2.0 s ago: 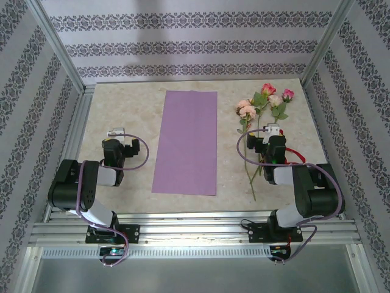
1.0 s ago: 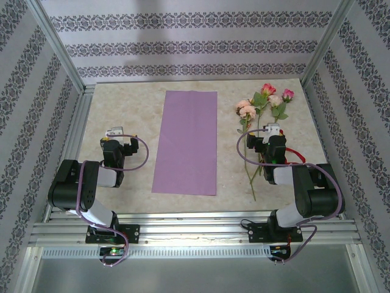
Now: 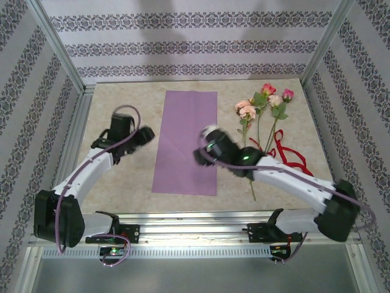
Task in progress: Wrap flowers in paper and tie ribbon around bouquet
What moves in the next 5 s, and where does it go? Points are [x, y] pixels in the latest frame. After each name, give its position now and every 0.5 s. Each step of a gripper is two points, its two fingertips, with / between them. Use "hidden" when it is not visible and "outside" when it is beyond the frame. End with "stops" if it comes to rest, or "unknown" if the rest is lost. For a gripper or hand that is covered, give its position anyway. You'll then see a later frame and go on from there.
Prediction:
purple and pink wrapping paper: [187, 143] [185, 144] [184, 145] [186, 142] [189, 139] [191, 136] stops
robot's left gripper: [140, 141]/[150, 133] [146, 184]/[152, 179] [148, 182]/[153, 177] [147, 182]/[152, 177] [133, 176]/[135, 173] [132, 179]/[133, 176] [132, 178]/[134, 176] [137, 183]/[139, 181] [138, 183]/[140, 180] [130, 185]/[133, 181] [126, 187]/[129, 183]
robot's right gripper: [198, 151]/[211, 146] [174, 184]/[183, 178] [177, 179]/[177, 179] [189, 170]/[189, 169] [155, 184]/[162, 177] [157, 184]/[162, 179] [159, 181]/[160, 181] [163, 179]/[165, 178] [163, 180]/[164, 180] [156, 182]/[163, 177] [162, 178]/[164, 176]

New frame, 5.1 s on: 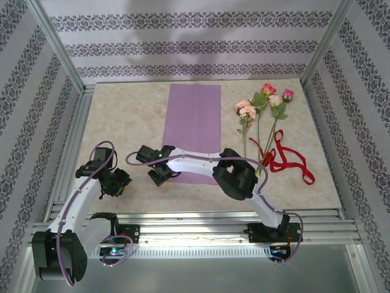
robot's left gripper: [126, 187]/[129, 183] [138, 181]/[142, 173] [162, 160]/[166, 153] [171, 161]/[174, 156] [170, 162]/[174, 157] [168, 165]/[172, 159] [167, 164]/[170, 160] [167, 165]/[170, 161] [167, 167]/[170, 164] [168, 165]/[169, 164] [169, 164]/[169, 164]
robot's right gripper: [163, 177]/[163, 176] [171, 166]/[171, 166] [181, 168]/[182, 168] [181, 169]/[181, 169] [180, 170]/[181, 170] [180, 171]/[180, 171] stops

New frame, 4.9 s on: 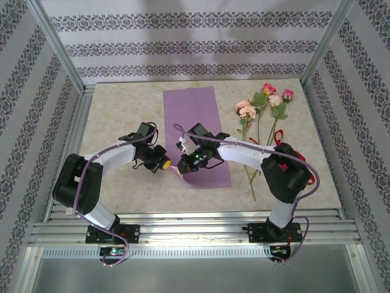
robot's left gripper: [169, 165]/[169, 164] [169, 163]/[169, 163] [169, 163]/[169, 163] [169, 163]/[169, 163] [169, 163]/[169, 163] [169, 163]/[169, 163] [169, 163]/[169, 163] [169, 163]/[169, 163] [169, 163]/[169, 163] [170, 163]/[170, 163] [162, 157]/[168, 149]
robot's right gripper: [179, 173]/[179, 173] [178, 173]/[178, 173] [174, 175]/[182, 173] [171, 184]/[184, 174] [176, 176]/[186, 166] [179, 171]/[187, 166] [177, 172]/[184, 168] [177, 172]/[184, 168] [177, 172]/[184, 169] [178, 172]/[182, 171] [185, 163]/[186, 163]

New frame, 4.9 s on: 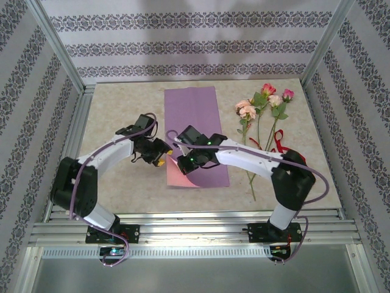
purple and pink wrapping paper: [194, 138] [194, 137] [196, 136] [195, 137] [192, 143] [188, 145] [177, 148] [177, 148] [177, 148] [181, 148] [182, 152]
peach multi-bloom flower: [245, 137] [245, 137] [245, 137] [245, 137] [245, 137] [245, 137] [245, 137] [245, 137] [242, 136] [253, 104] [218, 110]
robot's left gripper: [164, 161]/[170, 154] [174, 162]/[176, 161] [179, 165]/[179, 164] [144, 154]/[144, 153] [167, 147]/[169, 145] [165, 166]/[166, 165] [157, 167]/[158, 165] [157, 167]/[158, 165] [159, 164]/[160, 162] [178, 165]/[179, 164] [182, 172]/[186, 169]
robot's right gripper: [182, 167]/[182, 167] [210, 149]/[211, 149] [240, 158]/[240, 158] [220, 198]/[221, 198] [216, 171]/[226, 173] [209, 164]/[215, 166] [217, 150]/[228, 152] [241, 163]/[250, 164] [244, 155]/[244, 155] [250, 128]/[250, 128] [205, 123]/[205, 123]

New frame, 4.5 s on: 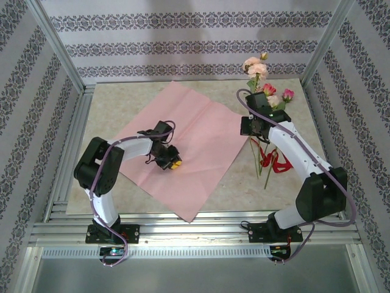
purple and pink wrapping paper: [181, 148] [182, 152] [183, 155] [185, 158] stops
peach multi-bloom flower: [253, 104] [218, 110] [184, 115] [169, 120] stops
coral red rose: [260, 118] [260, 118] [260, 118] [260, 118] [260, 118] [260, 118] [265, 100] [234, 85] [205, 92] [195, 107] [184, 122]
robot's left gripper: [177, 165]/[179, 164] [182, 172]/[186, 169] [159, 165]/[159, 165] [159, 166]/[159, 166] [161, 161]/[161, 161] stops
robot's right gripper: [250, 128]/[250, 128] [206, 123]/[207, 123] [176, 130]/[176, 130] [169, 131]/[178, 133] [251, 113]/[258, 117] [254, 123]/[262, 126] [261, 118]/[261, 118] [253, 71]/[253, 71] [183, 123]/[183, 123] [191, 110]/[202, 113] [274, 126]/[280, 129]

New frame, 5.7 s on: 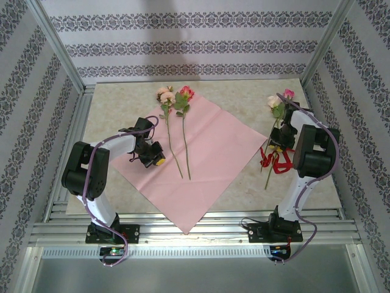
cream rose: [277, 133] [278, 134] [278, 133] [276, 132] [276, 132] [275, 132] [274, 126] [259, 106] [182, 116] [187, 118] [192, 120]
robot's right gripper: [273, 148]/[277, 150] [277, 143]/[282, 145] [278, 147]/[282, 149] [276, 144]/[280, 146] [274, 144]/[279, 147] [273, 145]/[275, 146] [272, 143]/[273, 143] [254, 116]/[254, 116] [183, 128]/[184, 128] [196, 125]/[197, 125] [212, 117]/[221, 120]

